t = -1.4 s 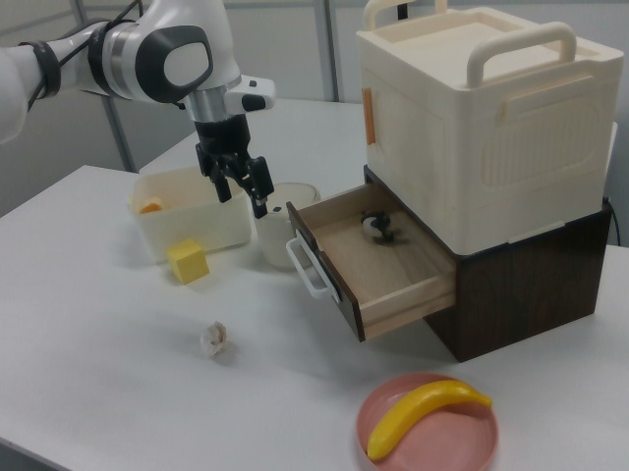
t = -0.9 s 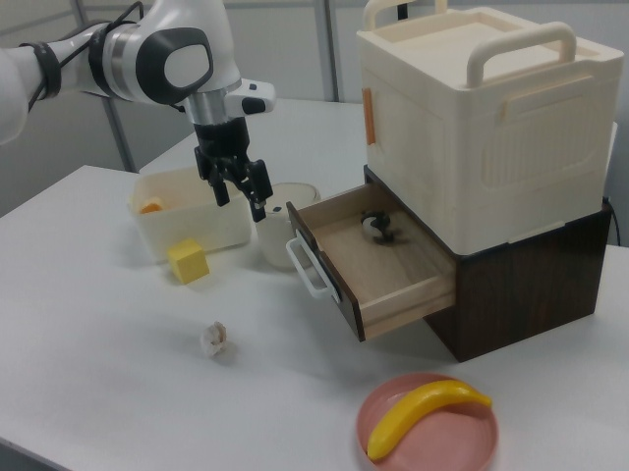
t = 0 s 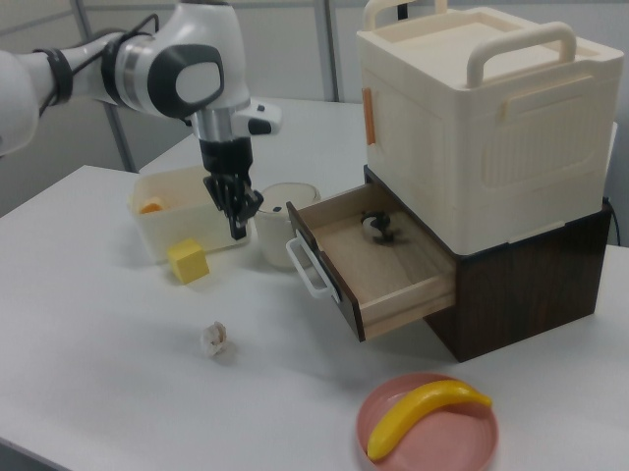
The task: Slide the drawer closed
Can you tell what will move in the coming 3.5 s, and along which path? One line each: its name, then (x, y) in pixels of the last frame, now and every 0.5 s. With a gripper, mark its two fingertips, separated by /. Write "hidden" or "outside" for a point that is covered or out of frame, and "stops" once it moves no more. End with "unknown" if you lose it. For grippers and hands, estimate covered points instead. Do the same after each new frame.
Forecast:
wooden drawer with white handle: (378, 257) (406, 248) (433, 239) (459, 230) (464, 228) (470, 226) stops
dark wooden cabinet: (486, 247) (491, 247) (495, 246) stops
large cream plastic box with handles: (485, 126) (489, 125) (494, 124) stops
gripper: (242, 238)/(242, 238) (287, 271)/(286, 271) (317, 267)/(317, 267) (379, 257)/(379, 257) (392, 245)/(391, 244) (399, 243)/(397, 242) (306, 226)/(287, 217) (243, 203)/(208, 193)

